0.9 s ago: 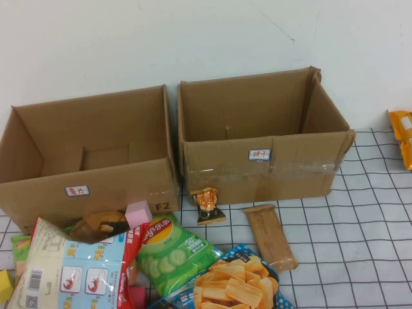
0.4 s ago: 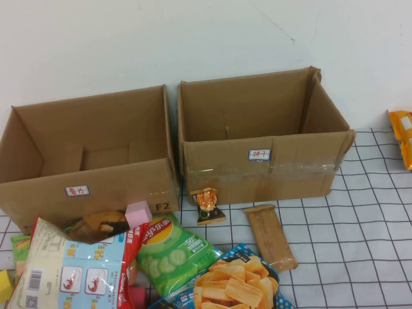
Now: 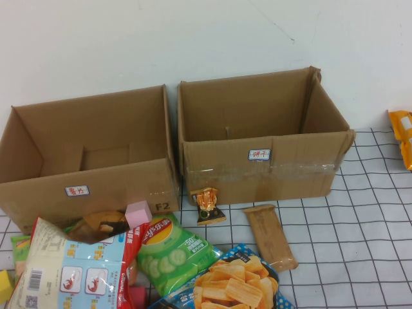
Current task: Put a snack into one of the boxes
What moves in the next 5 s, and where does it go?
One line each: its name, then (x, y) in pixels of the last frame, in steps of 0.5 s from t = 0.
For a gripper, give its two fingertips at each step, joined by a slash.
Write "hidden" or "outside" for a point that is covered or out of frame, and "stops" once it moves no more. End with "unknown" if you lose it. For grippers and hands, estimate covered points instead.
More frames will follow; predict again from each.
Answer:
red and light-blue shrimp chip bag: (77, 272) (77, 272) (77, 272) (77, 272) (77, 272) (77, 272) (77, 272) (77, 272) (77, 274) (85, 256) (93, 238)
robot's left gripper: outside outside (16, 287)/(16, 287) (30, 283)/(30, 283) (11, 278)/(16, 279) (71, 257)/(99, 273) (135, 223)/(169, 256) (135, 225)/(166, 255) (132, 235)/(164, 263) (126, 242)/(149, 264) (133, 247)/(134, 248)

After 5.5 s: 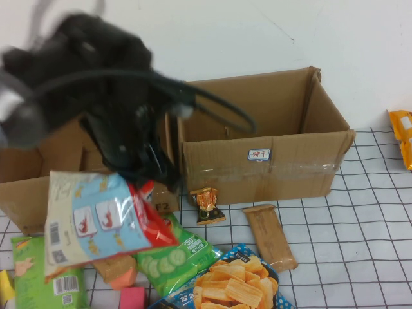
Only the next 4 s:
red and light-blue shrimp chip bag: (102, 220) (102, 173) (103, 127) (113, 139) (117, 149) stops
robot's left gripper: (160, 186)/(160, 186) (117, 54)/(117, 54) (135, 31)/(136, 31) (91, 67)/(122, 75) (113, 76)/(114, 76) (121, 187)/(122, 187) (62, 213)/(62, 213) outside outside

